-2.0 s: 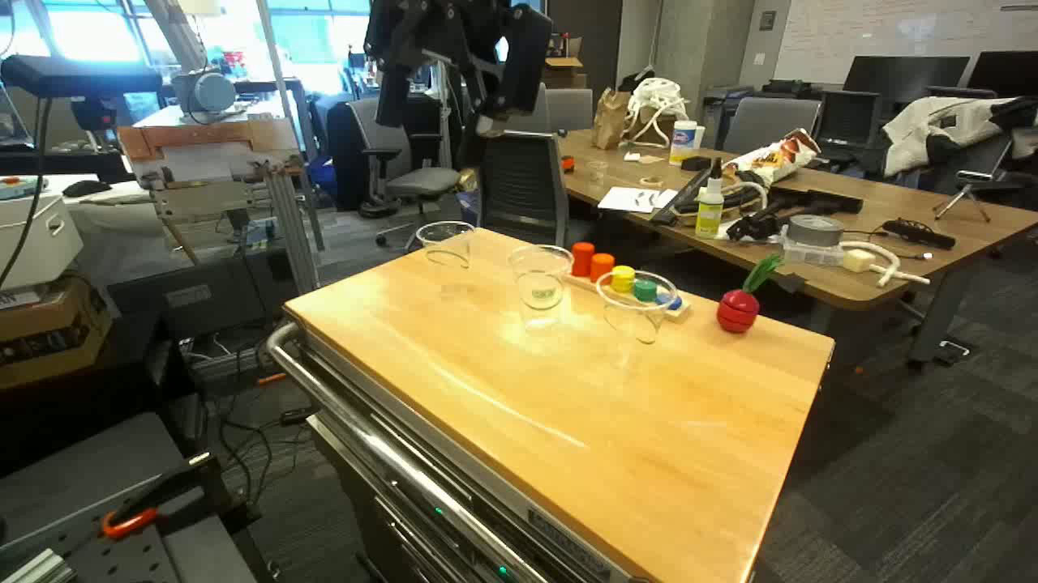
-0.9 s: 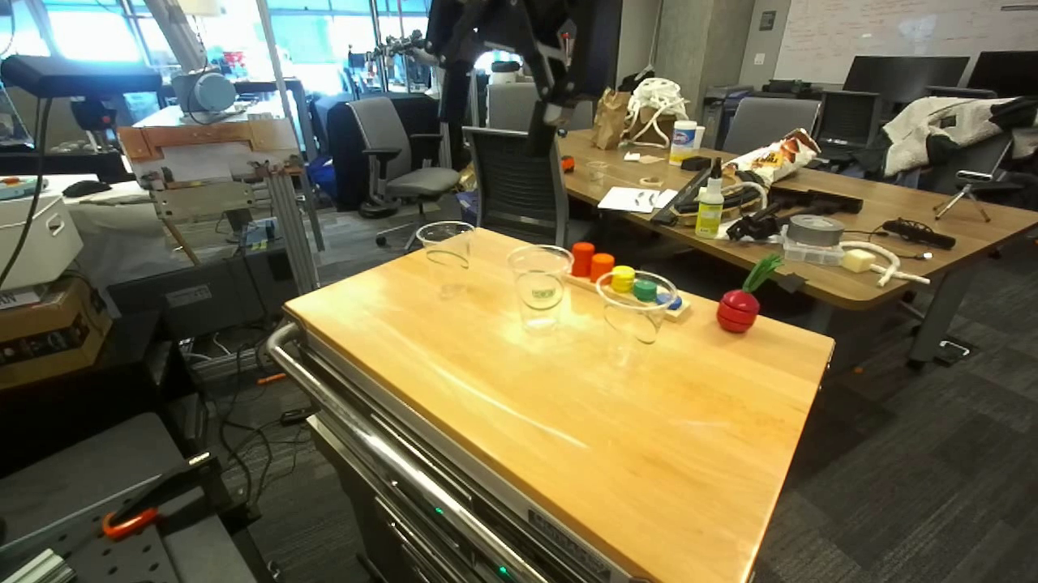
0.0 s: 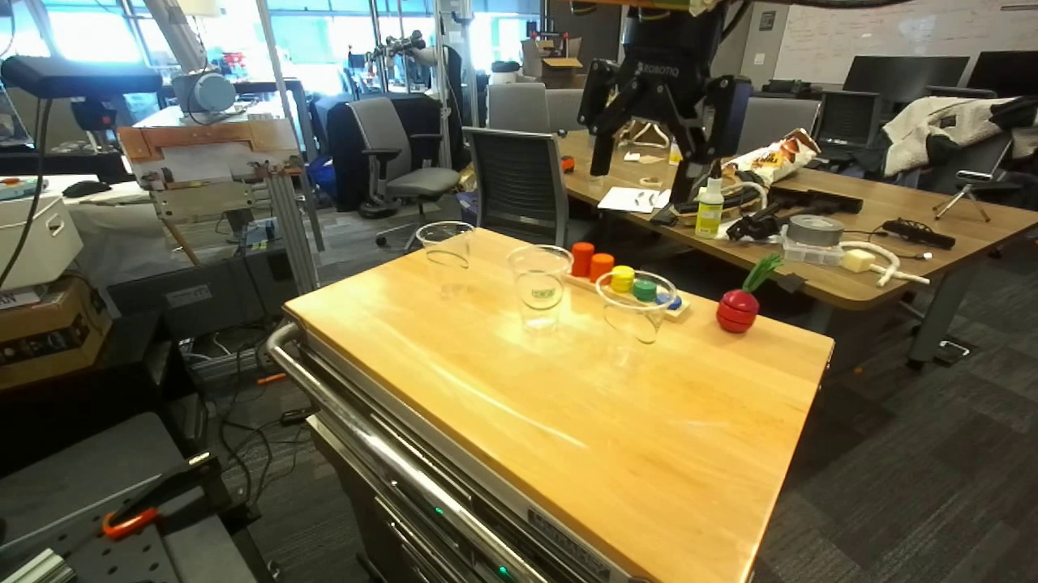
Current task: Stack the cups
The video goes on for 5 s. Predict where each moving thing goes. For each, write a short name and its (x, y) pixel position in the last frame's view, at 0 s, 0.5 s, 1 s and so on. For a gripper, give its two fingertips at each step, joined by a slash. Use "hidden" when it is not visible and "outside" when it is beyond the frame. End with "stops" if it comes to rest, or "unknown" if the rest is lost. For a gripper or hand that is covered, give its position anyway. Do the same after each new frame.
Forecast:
clear plastic cup: (634, 317) (634, 317) (634, 317) (634, 317) (634, 317) (634, 317) (633, 319) (642, 281) (615, 233) (565, 207) (539, 216)
gripper: (677, 204)/(602, 180) (712, 232)/(637, 208) (718, 282)/(643, 253) (707, 314)/(635, 282) (685, 327)/(618, 295) (669, 333)/(639, 318) (667, 311)/(662, 308) (689, 272)/(684, 270) (654, 193)/(649, 192) (593, 182)/(588, 180) (563, 189)/(559, 188)

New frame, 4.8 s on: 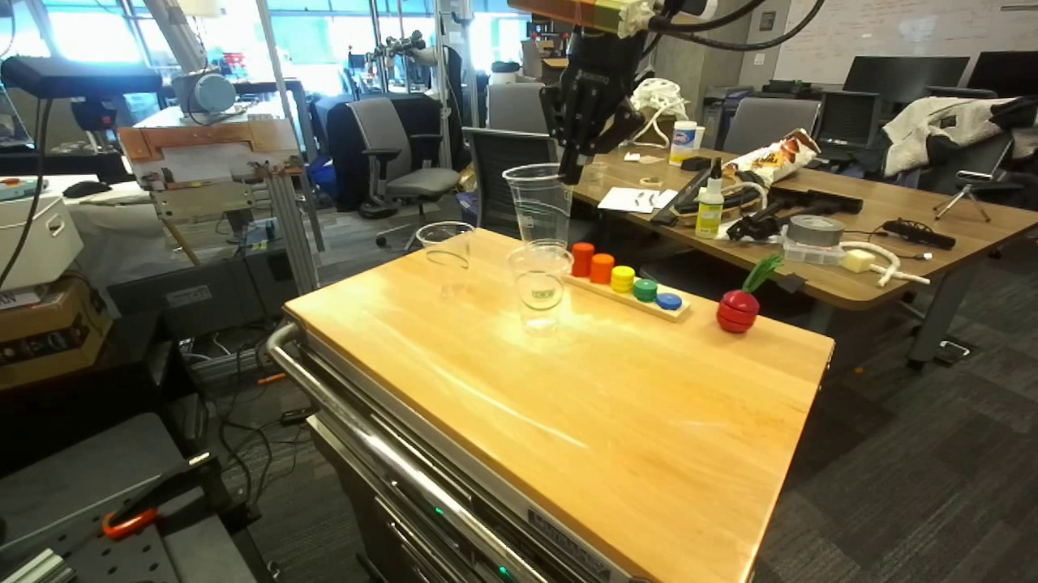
clear plastic cup: (542, 212) (534, 221) (535, 232) (539, 248) (544, 272) (545, 283) stops
gripper: (571, 187)/(567, 185) (561, 197)/(557, 195) (557, 210)/(553, 208) (567, 230)/(563, 228) (589, 254)/(572, 245) (611, 243)/(562, 220) (609, 175)/(549, 160) (544, 189)/(487, 174) (501, 227)/(451, 212) (495, 245)/(449, 233) (487, 249)/(461, 243)

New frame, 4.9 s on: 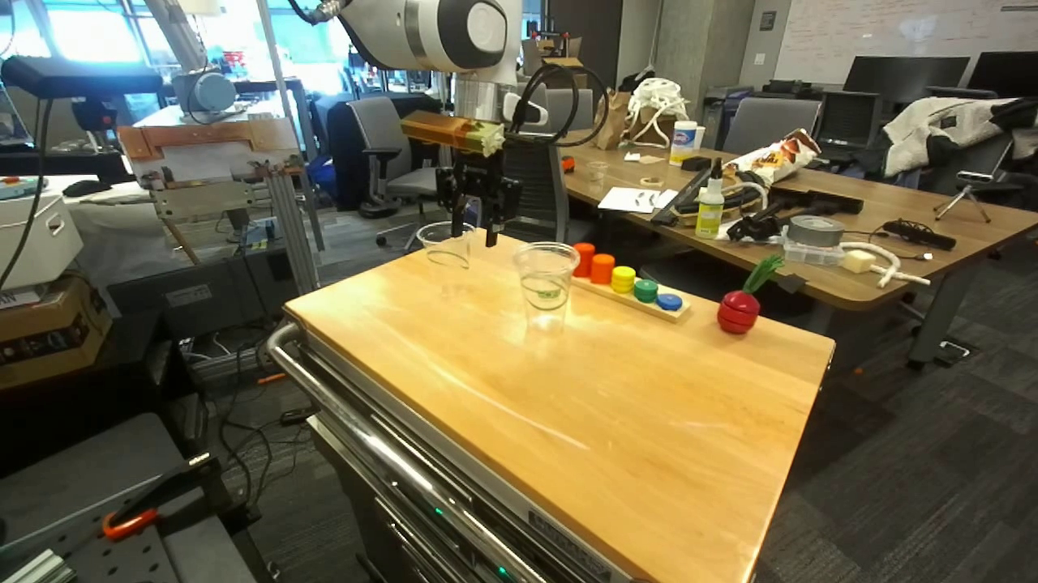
clear plastic cup: (449, 259) (448, 258) (469, 245) (499, 225) (496, 172) (503, 150) (531, 176) (551, 185) (549, 195) (538, 209) (534, 220)
gripper: (490, 247)/(458, 239) (477, 261)/(471, 259) (478, 254)/(474, 252) (514, 202)/(511, 202) (505, 130)/(502, 129) (524, 118)/(521, 117) (555, 156)/(552, 155) (576, 159)/(573, 157) (572, 172)/(569, 170) (561, 187)/(558, 185) (556, 202)/(553, 199)

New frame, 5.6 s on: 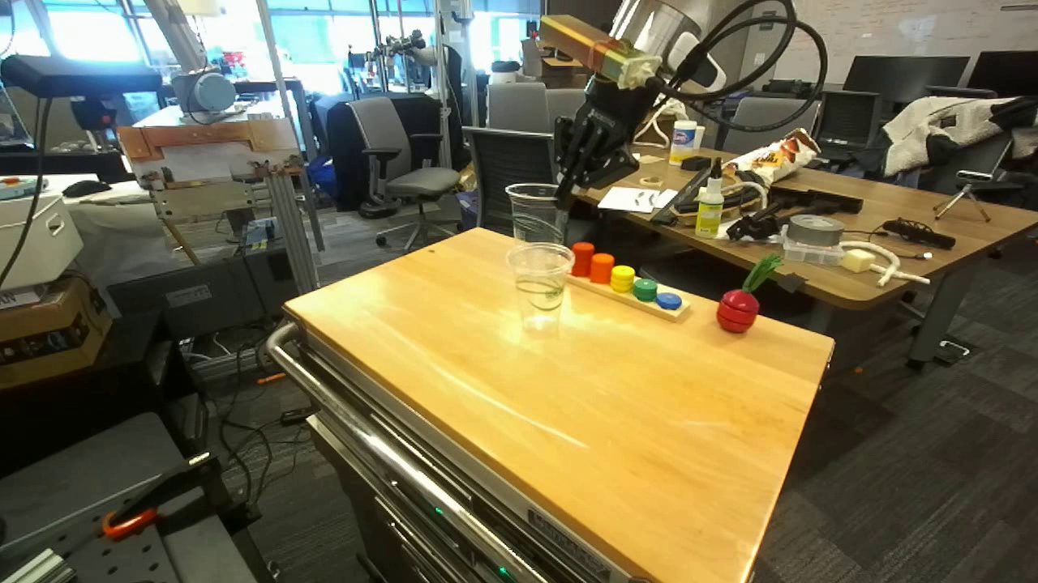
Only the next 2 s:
clear plastic cup: (539, 228) (535, 250) (537, 280) stops
gripper: (562, 213)/(559, 211) (559, 235)/(556, 233) (575, 250)/(553, 233) (616, 211)/(559, 183) (646, 73)/(575, 68)

